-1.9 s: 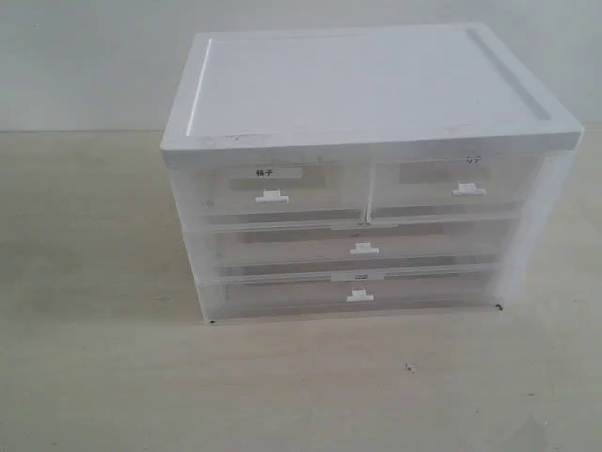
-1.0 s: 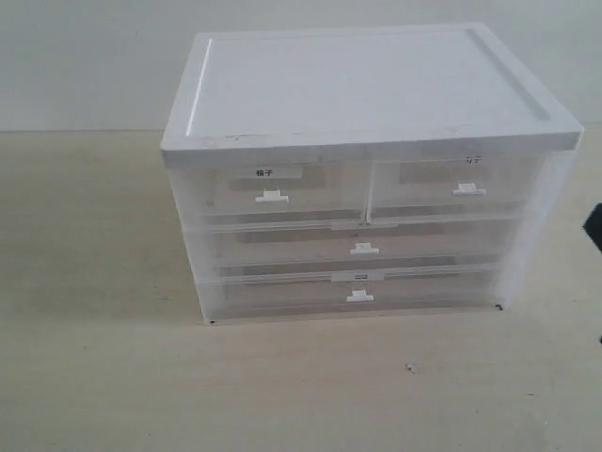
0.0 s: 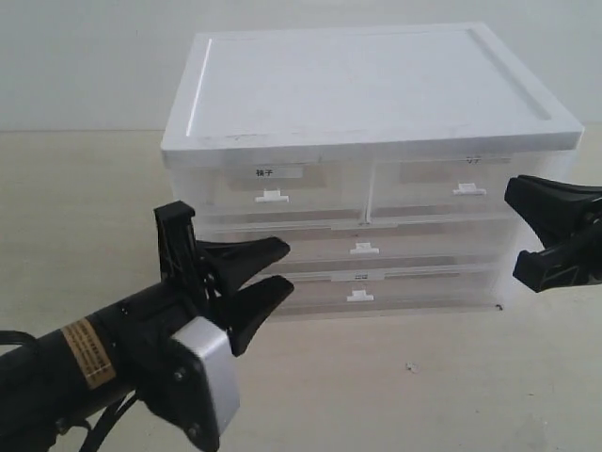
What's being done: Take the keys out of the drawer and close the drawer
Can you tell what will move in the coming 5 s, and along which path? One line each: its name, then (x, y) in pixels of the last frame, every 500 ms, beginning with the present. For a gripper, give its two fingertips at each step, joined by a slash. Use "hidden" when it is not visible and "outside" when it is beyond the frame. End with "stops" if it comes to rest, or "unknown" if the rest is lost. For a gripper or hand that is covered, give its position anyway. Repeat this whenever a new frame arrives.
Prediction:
robot's left gripper: (284, 245)/(287, 284) (282, 181)/(287, 218) (281, 190)/(280, 210) (276, 192)/(276, 197) (270, 246)/(270, 250) (280, 164)/(283, 202) (274, 174)/(273, 198) (271, 191)/(271, 196) (272, 216)/(272, 221) (275, 202)/(274, 231) (271, 181)/(271, 212)

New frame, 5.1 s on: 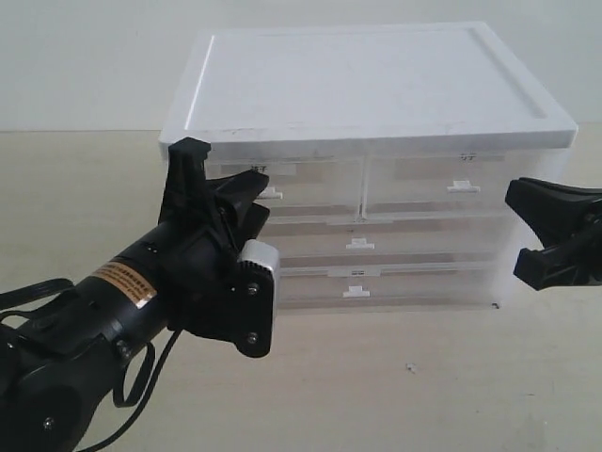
white plastic drawer cabinet: (363, 168) (362, 167) (361, 166) (357, 164) (357, 164) (357, 164) (357, 164) (353, 161) stops
small translucent drawer: (267, 186) (267, 185) (264, 182) (261, 180) (261, 180) (261, 180) (261, 180) (254, 174) stops
robot's left gripper: (262, 174)/(262, 206) (279, 183)/(278, 208) (268, 179)/(268, 184) (266, 209)/(266, 213) (273, 183)/(275, 213) (269, 183)/(268, 211) (263, 166)/(264, 197) (262, 173)/(262, 178) (271, 189)/(271, 194) (262, 186)/(262, 205) (254, 171)/(254, 201)

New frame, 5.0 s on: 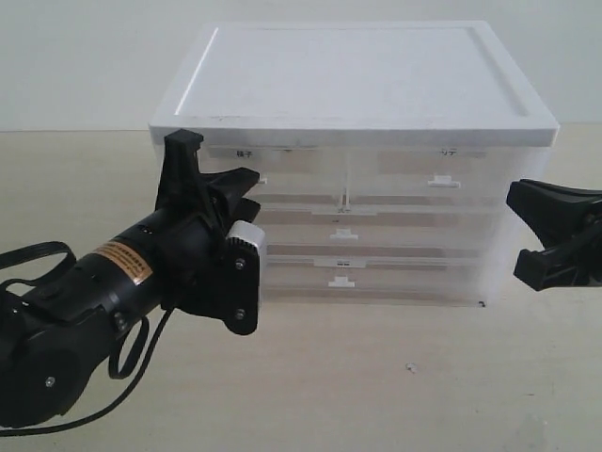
white plastic drawer cabinet: (352, 160) (346, 155) stops
small translucent drawer: (252, 173) (247, 162) (244, 157) (242, 161) (241, 167) stops
robot's left gripper: (254, 171)/(254, 201) (257, 142)/(259, 166) (249, 158)/(249, 163) (249, 171)/(250, 176) (255, 223)/(255, 227) (242, 150)/(247, 171) (243, 142)/(245, 190) (229, 69)/(254, 125) (267, 129)/(266, 184) (252, 127)/(252, 176) (239, 136)/(240, 181)

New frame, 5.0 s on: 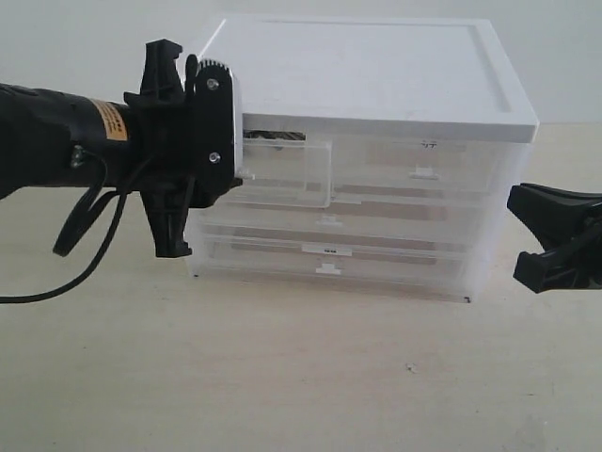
small translucent drawer: (241, 167) (233, 181) (227, 201) (232, 211) (240, 218) (244, 221) (244, 221) (241, 220) (241, 216) (248, 210) (249, 209)
bunch of keys with blue fob: (266, 134) (256, 147) (253, 168) (256, 180) (261, 189) (263, 193) (263, 193) (262, 192) (260, 193) (257, 196) (256, 197)
robot's left gripper: (239, 136)/(240, 181) (226, 163)/(223, 203) (222, 208)/(221, 218) (240, 241)/(238, 252) (252, 207)/(247, 263) (286, 122)/(323, 196) (273, 158)/(299, 206) (275, 157)/(298, 217) (245, 170)/(272, 221) (260, 189)/(262, 193) (272, 164)/(274, 171)

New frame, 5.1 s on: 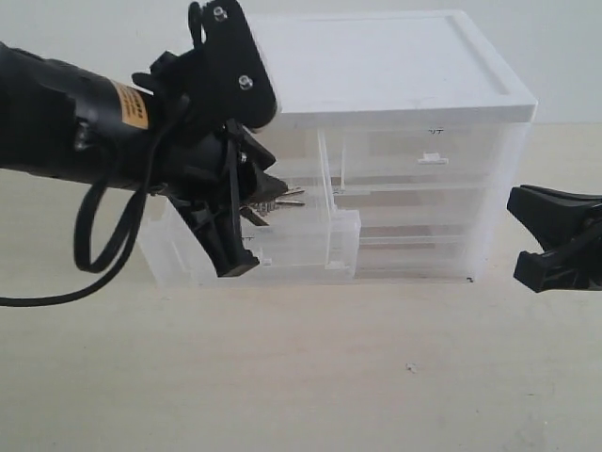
small translucent drawer: (249, 209) (246, 210) (246, 208) (246, 206) (246, 206) (246, 206) (246, 206) (246, 204) (246, 203) (246, 206) (245, 195)
bunch of keys with blue fob: (256, 197) (254, 199) (255, 194) (257, 189) (235, 113) (325, 186) (370, 349) (328, 367) (329, 400) stops
robot's left gripper: (273, 165)/(282, 188) (243, 168)/(269, 209) (254, 180)/(277, 222) (275, 188)/(280, 198) (250, 100)/(254, 107) (375, 132)/(378, 144) (402, 362)/(404, 375) (342, 334)/(345, 346) (339, 308)/(356, 365) (321, 304)/(323, 310) (295, 223)/(298, 228)

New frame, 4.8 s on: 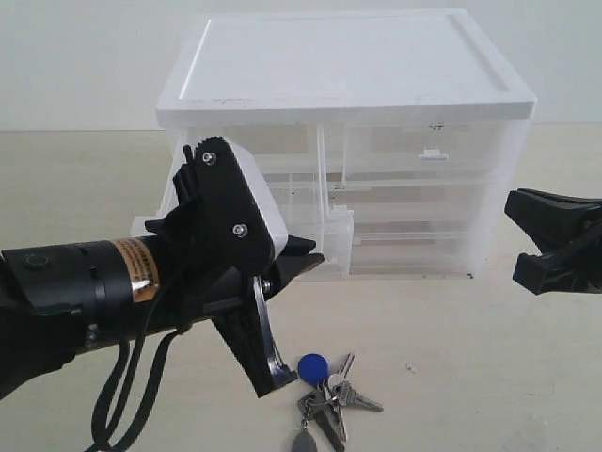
white plastic drawer cabinet: (342, 144) (336, 136) (336, 130) (336, 130) (335, 127) (332, 125) stops
small translucent drawer: (246, 206) (242, 178) (242, 169) (242, 170) (242, 160) (239, 142) (239, 126) (244, 117) stops
robot's left gripper: (314, 252)/(317, 258) (279, 199)/(282, 204) (292, 187)/(294, 191) (220, 218)/(224, 221) (231, 182)/(235, 184) (244, 137)/(248, 139) (264, 111)/(268, 113) (291, 107)/(294, 109) outside (143, 36)/(146, 36) (195, 56)/(198, 55)
robot's right gripper: (510, 199)/(511, 199) (510, 199)/(511, 199) (510, 199)/(511, 199) (510, 199)/(511, 199) (511, 203)/(512, 203) (511, 204)/(513, 204) (511, 203)/(512, 203) (511, 203)/(512, 203) (562, 168)/(564, 168) (562, 2)/(563, 2) (497, 70)/(498, 70)

